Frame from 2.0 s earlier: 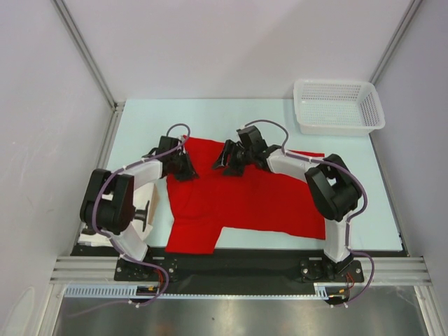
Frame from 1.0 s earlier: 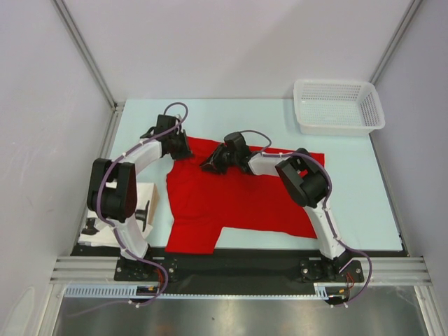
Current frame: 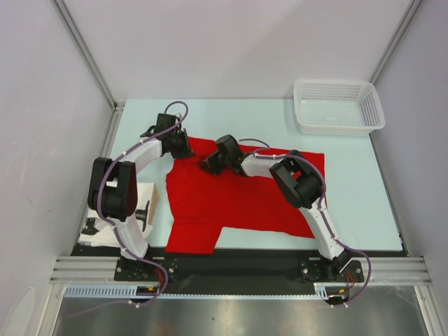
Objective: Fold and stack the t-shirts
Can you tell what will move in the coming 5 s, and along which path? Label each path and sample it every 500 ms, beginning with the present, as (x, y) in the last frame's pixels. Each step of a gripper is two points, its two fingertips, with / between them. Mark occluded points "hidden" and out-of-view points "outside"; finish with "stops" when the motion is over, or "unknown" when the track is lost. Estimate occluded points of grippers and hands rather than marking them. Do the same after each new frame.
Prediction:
robot's left gripper: (194, 155)/(194, 155) (194, 155)/(194, 155) (192, 160)/(194, 160) (185, 158)/(196, 155) (179, 157)/(190, 154) (175, 155)/(186, 151) (177, 153)/(188, 149) (181, 154)/(188, 151) (185, 150)/(192, 145) (186, 136)/(194, 132) (167, 138)/(178, 134)
robot's right gripper: (200, 164)/(201, 167) (200, 164)/(200, 164) (211, 171)/(211, 171) (209, 170)/(210, 172) (207, 169)/(208, 171) (204, 169)/(206, 172) (207, 173)/(207, 173) (217, 179)/(217, 179) (226, 188)/(226, 188) (222, 175)/(222, 175) (218, 164)/(218, 164)

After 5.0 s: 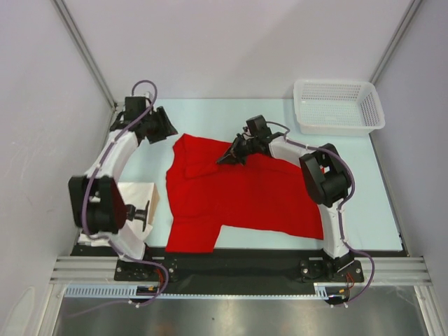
robot's left gripper: (167, 137)/(177, 133) (186, 159)/(196, 155) (203, 165)/(212, 162) (203, 165)/(214, 161) (209, 164)/(213, 161) (195, 163)/(195, 163) (193, 176)/(193, 176) (191, 184)/(191, 184) (190, 189)/(190, 189) (185, 193)/(190, 190) (178, 144)/(188, 140)
robot's right gripper: (218, 162)/(218, 162) (224, 144)/(224, 144) (224, 140)/(225, 141) (225, 140)/(225, 140) (225, 140)/(225, 141) (227, 153)/(227, 153) (224, 175)/(224, 175) (229, 183)/(229, 183) (228, 185)/(228, 185) (226, 189)/(229, 190) (260, 167)/(269, 171)

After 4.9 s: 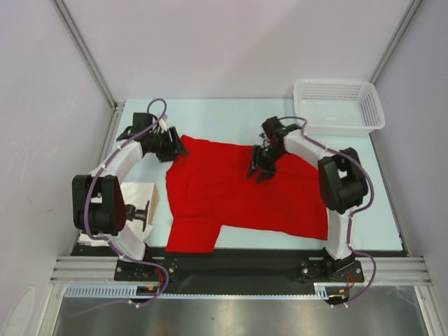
red t-shirt: (242, 191) (242, 191) (242, 191) (242, 191) (242, 191) (242, 191) (242, 191) (242, 189) (242, 183) (242, 177) (242, 176)
robot's left gripper: (178, 158)/(188, 154) (185, 136)/(191, 133) (179, 133)/(189, 128) (178, 131)/(189, 129) (182, 139)/(190, 137) (184, 139)/(185, 138) (186, 137)/(186, 136) (188, 134)/(189, 134) (188, 120)/(188, 120) (176, 122)/(187, 116) (180, 147)/(189, 146)
robot's right gripper: (248, 178)/(257, 182) (293, 149)/(302, 155) (313, 152)/(323, 160) (314, 154)/(326, 162) (314, 151)/(323, 157) (317, 152)/(326, 158) (317, 153)/(326, 159) (321, 156)/(321, 156) (327, 147)/(327, 147) (328, 144)/(340, 152) (312, 181)/(322, 187)

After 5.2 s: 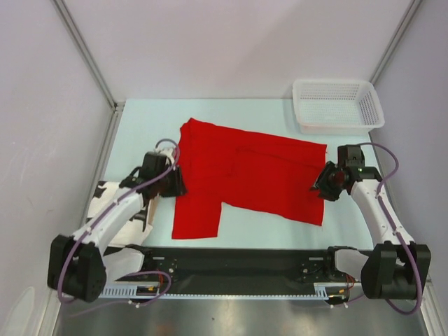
red t-shirt: (242, 176) (242, 176) (242, 176) (242, 176) (242, 176) (242, 176) (241, 176) (242, 173) (247, 162) (248, 158) (248, 157)
robot's left gripper: (179, 191)/(186, 190) (174, 217)/(180, 215) (173, 214)/(178, 212) (176, 213)/(176, 213) (176, 215)/(176, 215) (175, 214)/(175, 214) (175, 211)/(175, 211) (176, 201)/(176, 201) (184, 149)/(184, 149) (189, 130)/(189, 130) (189, 132)/(189, 132)
robot's right gripper: (310, 189)/(318, 195) (308, 189)/(315, 194) (309, 189)/(316, 194) (319, 210)/(328, 219) (322, 220)/(327, 226) (319, 221)/(321, 224) (320, 221)/(320, 221) (323, 207)/(323, 207) (325, 184)/(325, 184) (323, 173)/(323, 173) (322, 169)/(322, 169)

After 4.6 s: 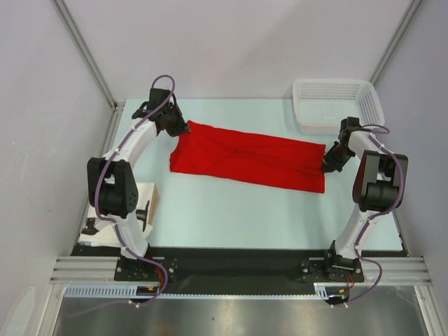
robot's left gripper: (190, 130)/(190, 130) (190, 132)/(190, 132) (192, 128)/(192, 128) (192, 129)/(192, 129) (192, 132)/(192, 132) (189, 134)/(193, 131) (179, 153)/(188, 148) (182, 167)/(191, 161) (178, 164)/(191, 154) (183, 173)/(193, 161) (181, 175)/(188, 164)
robot's right gripper: (323, 172)/(323, 172) (322, 169)/(322, 169) (323, 171)/(323, 171) (324, 170)/(324, 170) (323, 162)/(332, 169) (300, 153)/(313, 159) (291, 157)/(304, 162) (305, 176)/(319, 180) (309, 168)/(323, 172) (285, 150)/(307, 151) (271, 152)/(288, 144)

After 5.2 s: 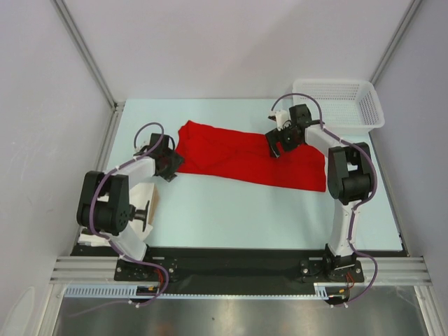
red t-shirt: (248, 157) (248, 157) (249, 156) (242, 157) (228, 161) (225, 162) (225, 162) (225, 164) (224, 168) (223, 172) (220, 176)
robot's left gripper: (176, 174)/(183, 163) (175, 169)/(180, 162) (175, 148)/(175, 148) (183, 122)/(183, 122) (184, 116)/(188, 112) (169, 109)/(178, 104) (222, 203)/(231, 200) (227, 219)/(236, 213) (237, 225)/(241, 222) (218, 236)/(218, 236) (208, 242)/(208, 242)
robot's right gripper: (271, 156)/(286, 147) (272, 161)/(285, 151) (269, 164)/(284, 153) (251, 171)/(269, 164) (216, 183)/(237, 184) (250, 169)/(270, 167) (271, 181)/(283, 181) (275, 186)/(288, 187) (274, 186)/(288, 187) (268, 203)/(284, 204) (264, 229)/(275, 231)

